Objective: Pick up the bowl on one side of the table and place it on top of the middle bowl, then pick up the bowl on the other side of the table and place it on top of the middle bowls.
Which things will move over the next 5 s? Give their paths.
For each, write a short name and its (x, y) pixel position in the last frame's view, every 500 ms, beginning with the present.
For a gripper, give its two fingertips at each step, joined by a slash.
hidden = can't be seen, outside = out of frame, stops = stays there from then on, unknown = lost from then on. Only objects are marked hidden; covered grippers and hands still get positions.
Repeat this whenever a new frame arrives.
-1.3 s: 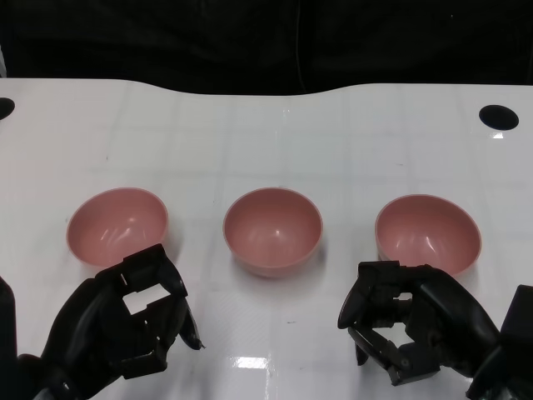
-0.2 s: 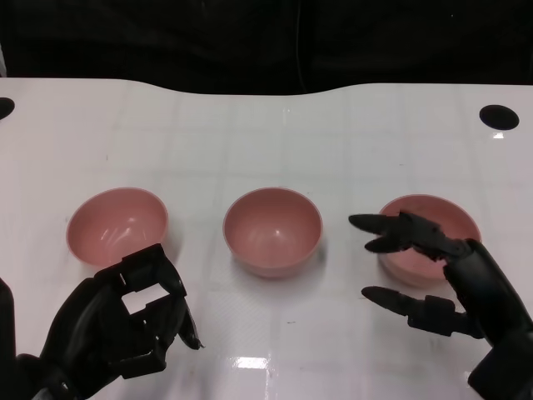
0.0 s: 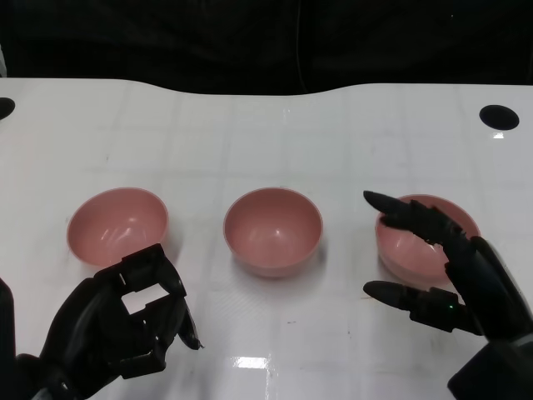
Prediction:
pink bowl: (427, 240) (428, 240) (428, 241) (431, 240) (429, 230) (401, 210) (364, 196) (313, 189) (289, 198) (280, 208) (276, 214)
left gripper: (182, 303)/(200, 347) (182, 304)/(199, 348) (181, 304)/(198, 348) (181, 304)/(197, 349) (181, 304)/(197, 349) (183, 302)/(199, 346) (184, 300)/(201, 344) (188, 298)/(205, 342) (193, 300)/(209, 346) (200, 304)/(216, 350) (204, 303)/(220, 349)
right gripper: (363, 288)/(364, 193) (379, 294)/(374, 209) (395, 300)/(385, 225) (409, 301)/(396, 240) (404, 281)/(397, 242) (379, 262)/(374, 223) (347, 250)/(339, 214) (303, 246)/(291, 214) (284, 254)/(267, 225) (275, 263)/(255, 233) (268, 268)/(245, 225)

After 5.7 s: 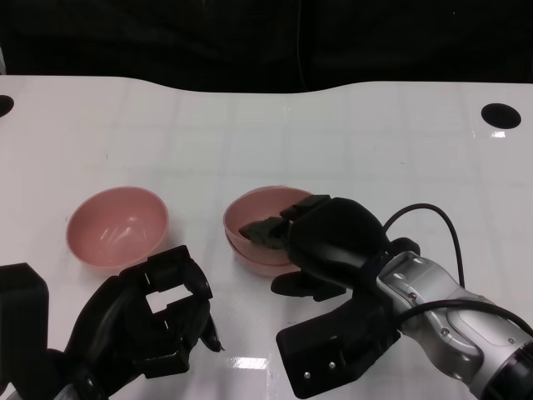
pink bowl: (274, 226) (277, 224) (282, 218) stops
left gripper: (206, 303)/(220, 350) (205, 297)/(218, 344) (203, 293)/(217, 341) (200, 294)/(214, 341) (198, 291)/(213, 338) (189, 274)/(203, 296) (187, 266)/(189, 204) (163, 291)/(166, 199) (142, 296)/(149, 215) (135, 293)/(146, 241) (136, 281)/(148, 242)
right gripper: (271, 287)/(239, 231) (285, 288)/(255, 218) (298, 303)/(271, 230) (301, 287)/(280, 205) (327, 301)/(305, 227) (367, 313)/(339, 295) (388, 318)/(363, 327) (394, 309)/(371, 319) (394, 308)/(371, 319) (390, 312)/(368, 322) (387, 313)/(366, 324)

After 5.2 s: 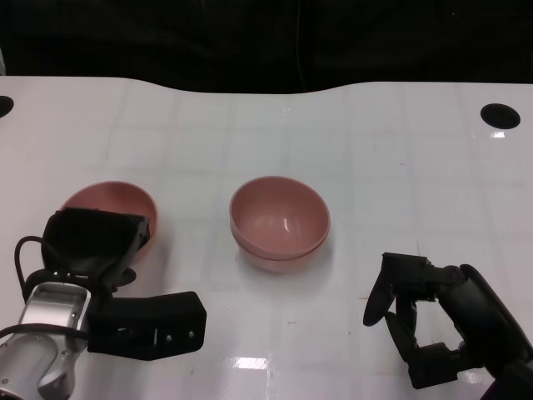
pink bowl: (107, 227) (143, 165) (202, 144) (277, 158) (280, 199) (281, 211) stops
left gripper: (136, 274)/(148, 236) (168, 221)/(184, 184) (217, 206)/(238, 171) (278, 222)/(304, 188) (279, 253)/(304, 222) (275, 266)/(304, 228) (274, 272)/(308, 221) (280, 274)/(317, 185) (266, 273)/(302, 170) (229, 280)/(260, 211) (193, 286)/(218, 253)

